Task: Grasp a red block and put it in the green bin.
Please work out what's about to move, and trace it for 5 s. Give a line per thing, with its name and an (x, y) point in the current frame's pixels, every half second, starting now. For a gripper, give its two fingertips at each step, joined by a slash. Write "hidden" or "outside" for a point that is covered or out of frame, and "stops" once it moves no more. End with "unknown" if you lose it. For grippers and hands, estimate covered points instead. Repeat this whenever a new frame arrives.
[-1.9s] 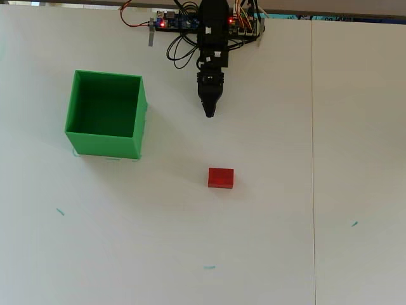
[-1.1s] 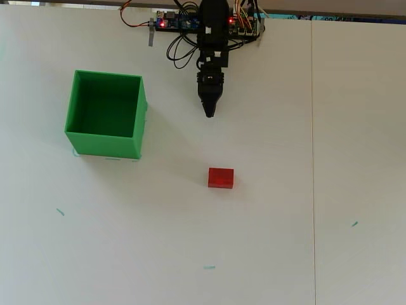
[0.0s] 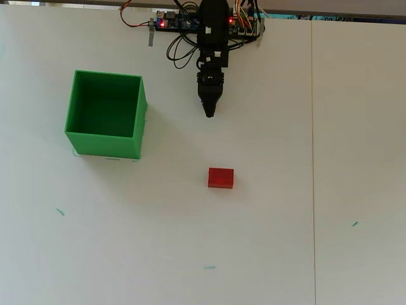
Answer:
red block: (221, 178) (221, 178) (221, 178) (221, 178) (221, 178) (221, 178) (221, 178) (221, 178) (221, 178) (221, 178) (213, 174)
black gripper: (209, 116)/(210, 116) (209, 116)/(210, 116) (218, 123)/(218, 121) (227, 129)/(226, 127) (209, 154)/(209, 148) (191, 177)/(193, 166) (216, 184)/(217, 168) (215, 188)/(216, 168) (219, 191)/(219, 170) (223, 193)/(222, 171) (213, 187)/(214, 169)

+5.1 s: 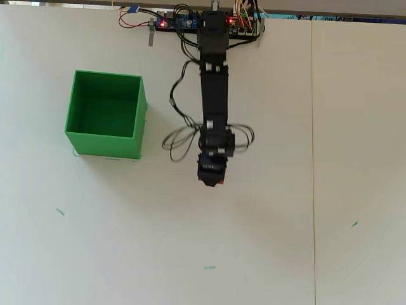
red block: (211, 173) (178, 93) (153, 82) (137, 91) (116, 100) (104, 106) (97, 110) (103, 114) stops
black gripper: (210, 185)/(212, 168) (175, 101)/(180, 88) (147, 90)/(157, 79) (130, 99)/(142, 87) (109, 107)/(122, 96) (95, 109)/(112, 98) (87, 105)/(109, 97) (101, 105)/(123, 99) (152, 105)/(163, 102) (202, 105)/(203, 104) (205, 116)/(206, 115)

